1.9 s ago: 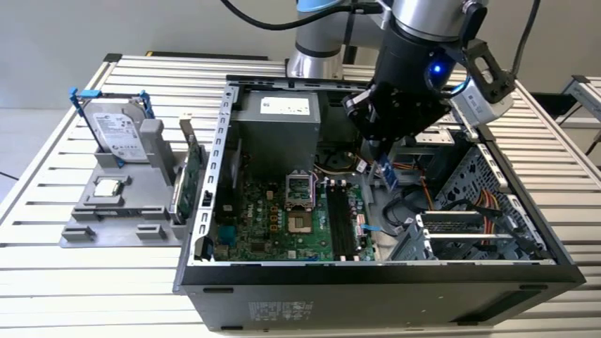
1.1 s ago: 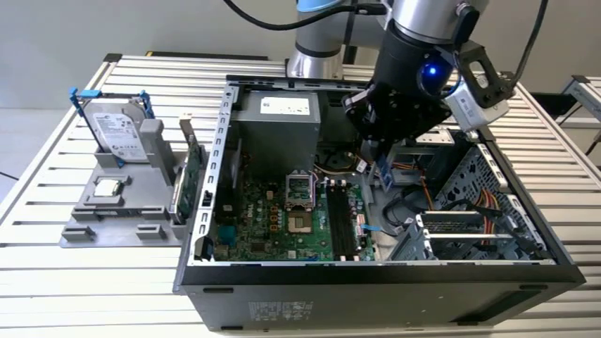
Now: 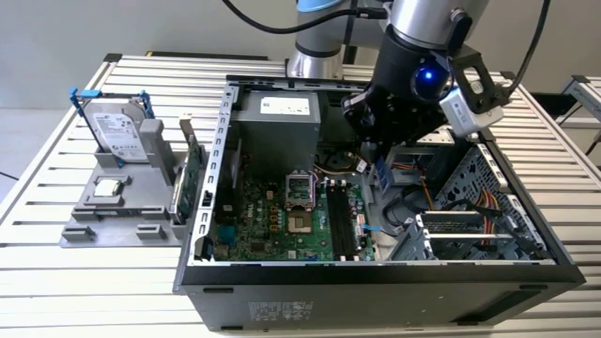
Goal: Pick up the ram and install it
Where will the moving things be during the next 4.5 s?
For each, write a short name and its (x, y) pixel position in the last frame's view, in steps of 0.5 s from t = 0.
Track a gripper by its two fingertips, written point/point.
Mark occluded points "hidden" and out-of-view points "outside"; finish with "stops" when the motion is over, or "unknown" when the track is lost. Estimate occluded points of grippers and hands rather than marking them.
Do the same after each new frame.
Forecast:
RAM stick: (377, 153) (376, 154) (376, 154) (375, 155) (375, 156) (374, 159) (374, 163) (374, 166) (374, 169) (373, 171)
gripper: (377, 158)/(377, 158) (376, 159)/(376, 159) (375, 161)/(375, 161) (375, 161)/(375, 161) (375, 162)/(375, 162) (374, 165)/(374, 165) (373, 167)/(373, 167) (373, 169)/(373, 169) stops

